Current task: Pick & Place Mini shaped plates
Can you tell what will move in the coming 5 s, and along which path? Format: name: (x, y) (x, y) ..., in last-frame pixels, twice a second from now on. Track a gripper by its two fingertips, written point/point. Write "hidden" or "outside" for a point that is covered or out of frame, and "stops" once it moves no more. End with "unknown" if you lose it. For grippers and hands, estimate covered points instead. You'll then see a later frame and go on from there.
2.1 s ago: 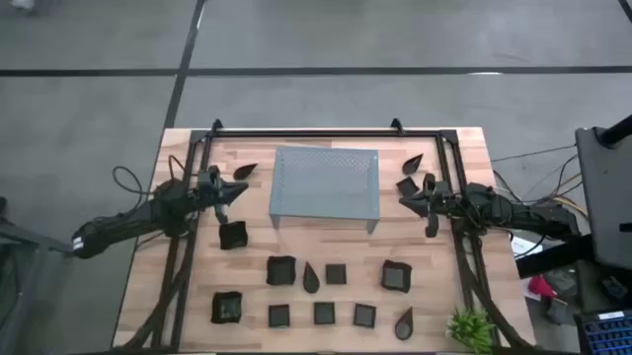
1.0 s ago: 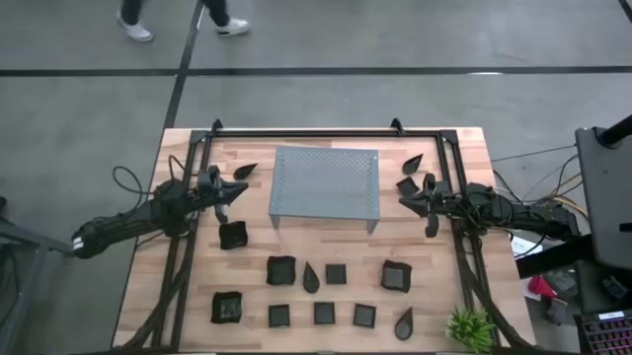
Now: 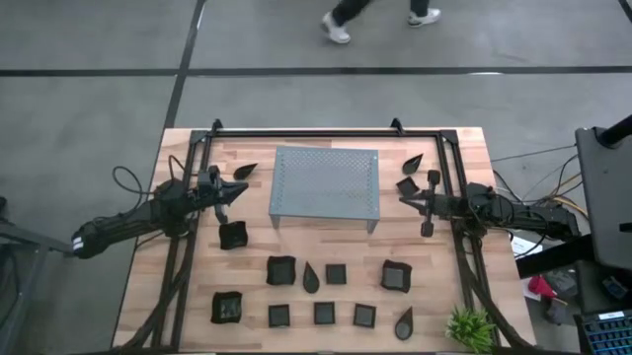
black wavy square plate: (396, 276) (396, 276) (396, 276) (396, 276) (396, 276) (396, 276) (397, 277) (401, 283) (389, 279) (378, 237) (366, 185)
robot's right gripper: (398, 200)/(398, 200) (398, 200)/(398, 200) (401, 208)/(401, 208) (426, 253)/(426, 253) (417, 276)/(423, 277) (406, 276)/(414, 276) (407, 276)/(412, 275) (408, 274)/(408, 274) (399, 273)/(399, 273) (389, 227)/(389, 227) (377, 180)/(377, 180)

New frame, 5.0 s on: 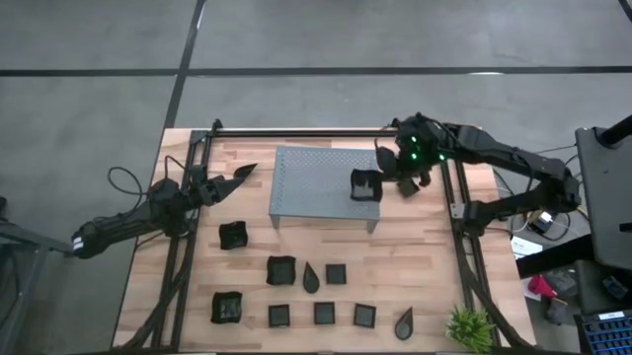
black wavy square plate: (366, 185) (360, 179) (361, 176) stops
robot's left gripper: (247, 182)/(247, 182) (247, 183)/(247, 183) (247, 183)/(247, 183) (247, 184)/(247, 184) (247, 184)/(247, 184) (247, 188)/(247, 188) (246, 190)/(245, 190) (239, 206)/(238, 210) (231, 206)/(234, 212) (230, 213)/(233, 219) (230, 216)/(232, 223)
robot's right gripper: (377, 180)/(377, 180) (370, 175)/(370, 175) (372, 170)/(372, 170) (371, 170)/(372, 170) (370, 169)/(376, 171) (379, 161)/(384, 162) (381, 161)/(384, 161) (366, 176)/(367, 174) (360, 172)/(361, 171) (356, 171)/(356, 169) (354, 163)/(355, 162)

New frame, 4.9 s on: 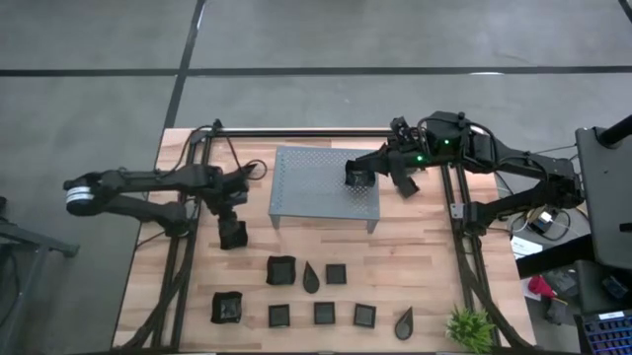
black wavy square plate: (233, 235) (233, 235) (233, 236) (220, 237) (243, 177) (255, 126) (276, 114) (285, 115) (285, 115) (286, 115) (295, 112)
robot's left gripper: (230, 216)/(232, 222) (231, 218)/(234, 224) (231, 225)/(231, 226) (216, 226)/(216, 226) (237, 170)/(237, 170) (253, 124)/(253, 124) (268, 109)/(268, 109) (275, 110)/(275, 110) (276, 112)/(276, 112) (277, 114)/(277, 114) (272, 108)/(274, 113)
robot's right gripper: (354, 163)/(355, 162) (354, 160)/(354, 159) (354, 160)/(354, 159) (352, 158)/(353, 157) (331, 161)/(332, 161) (309, 143)/(310, 140) (305, 130)/(312, 123) (297, 127)/(307, 118) (299, 122)/(307, 116) (303, 117)/(304, 116) (314, 106)/(314, 106)

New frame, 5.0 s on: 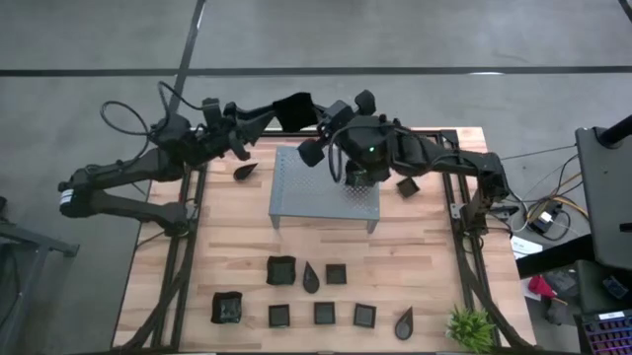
black wavy square plate: (295, 112) (328, 122) (348, 137) (362, 153) (362, 169) stops
robot's left gripper: (272, 108)/(274, 113) (272, 115)/(273, 123) (274, 119)/(274, 127) (275, 120)/(275, 128) (275, 122)/(276, 130) (276, 123)/(276, 131) (276, 123)/(276, 130) (276, 123)/(276, 131) (282, 149)/(283, 155) (270, 205)/(272, 208) (254, 238)/(261, 240)
robot's right gripper: (314, 106)/(314, 106) (346, 121)/(346, 121) (366, 137)/(366, 137) (378, 157)/(378, 157) (376, 170)/(376, 170) (371, 172)/(371, 172) (373, 176)/(373, 176) (370, 173)/(374, 173) (366, 163)/(373, 163) (365, 156)/(371, 155) (362, 154)/(366, 152)

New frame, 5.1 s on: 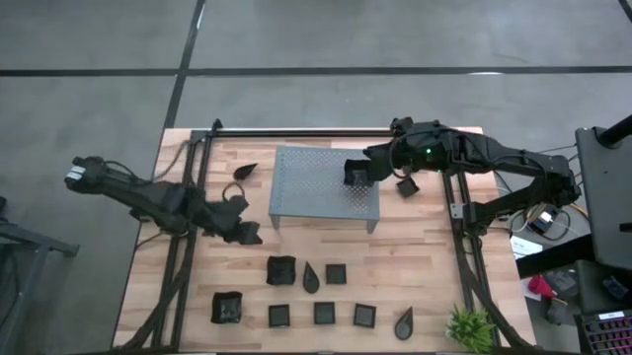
black wavy square plate: (281, 270) (281, 270) (281, 270) (279, 273) (284, 271) (301, 241) (303, 173) (292, 128) (295, 118) (303, 120) (312, 121)
robot's left gripper: (254, 241)/(261, 243) (257, 257)/(266, 258) (263, 263)/(272, 265) (265, 264)/(270, 266) (274, 264)/(274, 264) (293, 235)/(293, 235) (287, 161)/(287, 161) (269, 118)/(269, 118) (277, 115)/(277, 115) (284, 118)/(284, 118) (286, 121)/(286, 121)
robot's right gripper: (363, 152)/(366, 150) (366, 140)/(369, 138) (366, 141)/(368, 139) (366, 141)/(368, 139) (366, 141)/(368, 139) (366, 141)/(368, 139) (361, 142)/(366, 134) (331, 141)/(338, 133) (317, 135)/(325, 127) (319, 127)/(326, 120) (320, 121)/(325, 117)

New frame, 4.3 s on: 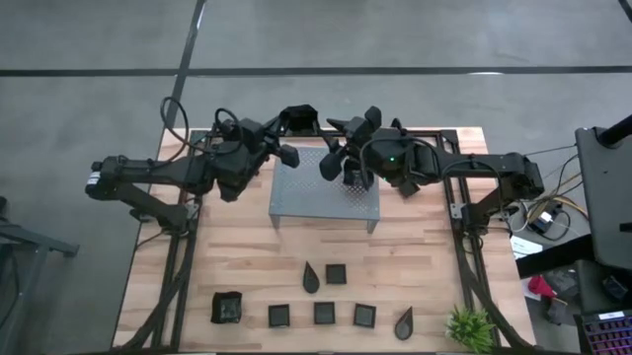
black wavy square plate: (299, 120) (308, 121) (317, 121) (329, 125) (353, 142) (356, 151) (359, 159) (359, 166) (356, 170) stops
robot's left gripper: (282, 117)/(282, 117) (286, 120)/(286, 120) (291, 124)/(292, 124) (285, 119)/(295, 125) (291, 123)/(302, 133) (292, 129)/(302, 139) (285, 127)/(295, 138) (284, 129)/(294, 139) (284, 129)/(294, 140) (283, 130)/(294, 141) (279, 191)/(283, 203)
robot's right gripper: (319, 129)/(326, 121) (319, 123)/(325, 117) (320, 120)/(320, 120) (339, 110)/(339, 110) (360, 135)/(360, 135) (368, 155)/(368, 155) (366, 166)/(366, 166) (367, 164)/(367, 164) (367, 166)/(367, 167) (363, 163)/(369, 165) (360, 148)/(364, 148)

